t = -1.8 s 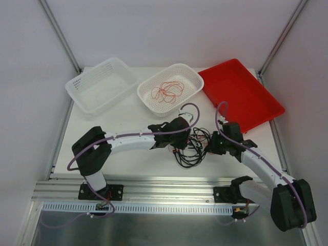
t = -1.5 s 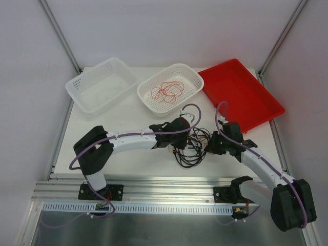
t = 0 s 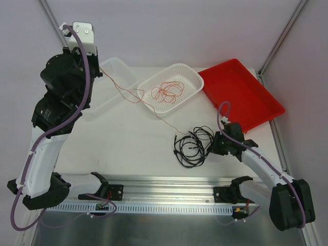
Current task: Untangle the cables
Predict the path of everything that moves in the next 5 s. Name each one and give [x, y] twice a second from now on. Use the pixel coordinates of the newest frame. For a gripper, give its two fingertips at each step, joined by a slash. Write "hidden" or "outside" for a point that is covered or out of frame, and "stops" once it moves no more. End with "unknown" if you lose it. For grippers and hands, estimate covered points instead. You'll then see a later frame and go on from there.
thin orange wire: [139, 101] [118, 91] [101, 79] [110, 66] [134, 116] [139, 130] [139, 129] stops
robot's left gripper: [89, 50]/[90, 50] [53, 34]/[54, 34] [80, 40]/[82, 40] [93, 15]/[94, 15] outside [124, 45]/[137, 46] [119, 123]/[135, 118] [118, 135]/[132, 127] [123, 130]/[132, 124] [124, 130]/[127, 128] [120, 132]/[121, 132]
robot's right gripper: [208, 150]/[209, 150] [209, 150]/[210, 150] [206, 150]/[216, 152] [206, 145]/[222, 147] stops

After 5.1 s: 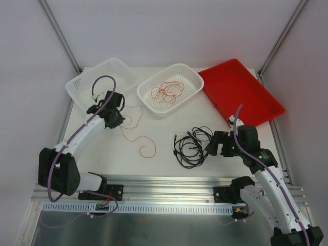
thin orange wire: [136, 129] [126, 63] [144, 50] [156, 54] [164, 71] [165, 87] stops
robot's left gripper: [118, 124]/[119, 123] [113, 62]/[114, 61] [129, 31]/[130, 30] [148, 39]/[149, 39] [156, 65]/[157, 64] [147, 96]/[163, 94] [157, 135]/[173, 137] [160, 143]/[176, 145] [152, 144]/[168, 146] [166, 132]/[180, 139] [181, 130]/[188, 140]
robot's right gripper: [206, 148]/[222, 149] [206, 148]/[222, 148] [206, 148]/[222, 149] [206, 149]/[222, 149] [206, 149]/[222, 150] [206, 149]/[221, 150] [203, 147]/[214, 148] [194, 148]/[199, 147] [184, 148]/[184, 148] [201, 147]/[202, 147] [205, 151]/[206, 151]

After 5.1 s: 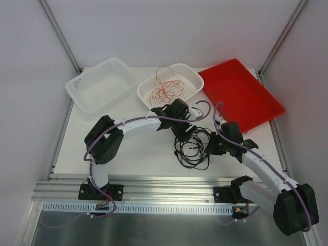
black cable bundle: [193, 148] [193, 149] [193, 147] [190, 143] [185, 142] [183, 142] [182, 142] [181, 142] [181, 142] [182, 142] [185, 142]
thin white wire: [184, 139] [184, 141] [171, 142] [152, 137] [144, 135] [152, 138] [159, 138] [166, 137] [173, 135] [169, 125] [136, 90]
thin white wire: [197, 141] [197, 141] [197, 141] [194, 139] [188, 137] [186, 136] [186, 136] [186, 136] [186, 136] [187, 136] [192, 135]
robot's left gripper: [183, 131]/[189, 140] [182, 139]/[183, 139] [160, 142]/[161, 142] [114, 115]/[115, 115] [97, 105]/[98, 105] [118, 139]/[123, 138] [134, 143]/[150, 143] [172, 139]/[182, 145] [177, 142]/[177, 143] [173, 128]/[174, 128] [133, 79]/[134, 79]
robot's right gripper: [205, 151]/[206, 151] [205, 151]/[206, 151] [203, 148]/[204, 149] [204, 144]/[206, 144] [207, 144]/[210, 144] [199, 140]/[211, 140] [193, 144]/[206, 142] [194, 144]/[207, 143] [193, 146]/[206, 146] [192, 146]/[198, 147] [200, 147]/[201, 147]

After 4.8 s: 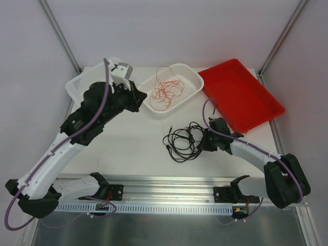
black cable bundle: [184, 142] [187, 142] [187, 142] [187, 142] [187, 142] [187, 142] [187, 142] [188, 142] [189, 142] [190, 142] [192, 141]
thin white wire: [158, 106] [93, 58] [107, 71] [115, 81] [96, 67] [103, 83] [103, 90] stops
thin white wire: [191, 135] [194, 135] [194, 135] [194, 135] [194, 135] [194, 135] [194, 135] [194, 135] [194, 135] [194, 135] [192, 122]
robot's left gripper: [146, 94]/[147, 94] [94, 47]/[95, 48] [100, 42]/[101, 42] [106, 30]/[107, 30] [85, 11]/[86, 11] [95, 54]/[96, 54] [88, 81]/[106, 77] [118, 118]/[135, 115] [139, 150]/[155, 149] [155, 145]/[172, 145] [155, 146]/[172, 146]
robot's right gripper: [199, 147]/[199, 148] [202, 148]/[202, 148] [198, 148]/[211, 150] [202, 147]/[218, 147] [202, 149]/[218, 148] [200, 149]/[216, 149] [200, 148]/[216, 148] [201, 139]/[214, 139] [197, 133]/[201, 133] [192, 133]/[195, 133] [192, 123]/[192, 123]

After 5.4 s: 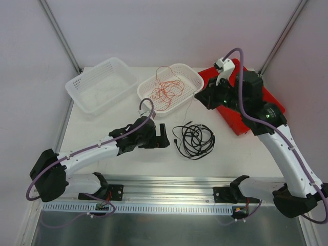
thin white wire: [189, 109] [192, 97] [190, 94] [186, 101] [182, 97] [170, 87] [158, 76] [142, 63] [123, 67] [108, 83] [107, 89]
robot's left gripper: [152, 143]/[169, 143] [149, 137]/[166, 139] [160, 128]/[175, 134] [174, 123]/[188, 131] [185, 121]/[195, 125] [186, 119]/[186, 120] [165, 93]/[166, 94] [130, 51]/[131, 52] [111, 48]/[112, 48] [101, 67]/[102, 67] [90, 83]/[108, 82]
robot's right gripper: [196, 95]/[196, 95] [205, 73]/[205, 73] [196, 86]/[196, 86] [197, 93]/[197, 93] [198, 94]/[198, 94] [207, 99]/[208, 99] [207, 127]/[223, 122] [207, 134]/[225, 130] [204, 137]/[221, 133] [200, 137]/[216, 133] [197, 136]/[214, 132]

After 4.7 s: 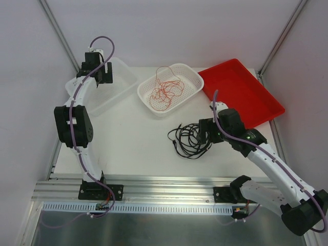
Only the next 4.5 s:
black cable bundle: [191, 140] [191, 140] [191, 140] [191, 141] [191, 141] [183, 134] [167, 128] [162, 137] [164, 134] [168, 134]
robot's left gripper: [93, 80]/[109, 80] [91, 84]/[110, 80] [106, 126]/[123, 124] [111, 130]/[127, 129] [112, 130]/[128, 129] [113, 130]/[129, 129] [114, 130]/[130, 130] [118, 131]/[132, 131] [129, 134]/[143, 137] [142, 135]/[156, 138]
robot's right gripper: [198, 137]/[214, 134] [200, 134]/[215, 133] [193, 139]/[200, 139] [191, 130]/[196, 130] [188, 131]/[190, 131] [182, 116]/[182, 116] [175, 113]/[175, 113] [187, 149]/[187, 149] [183, 127]/[183, 127] [185, 104]/[185, 104]

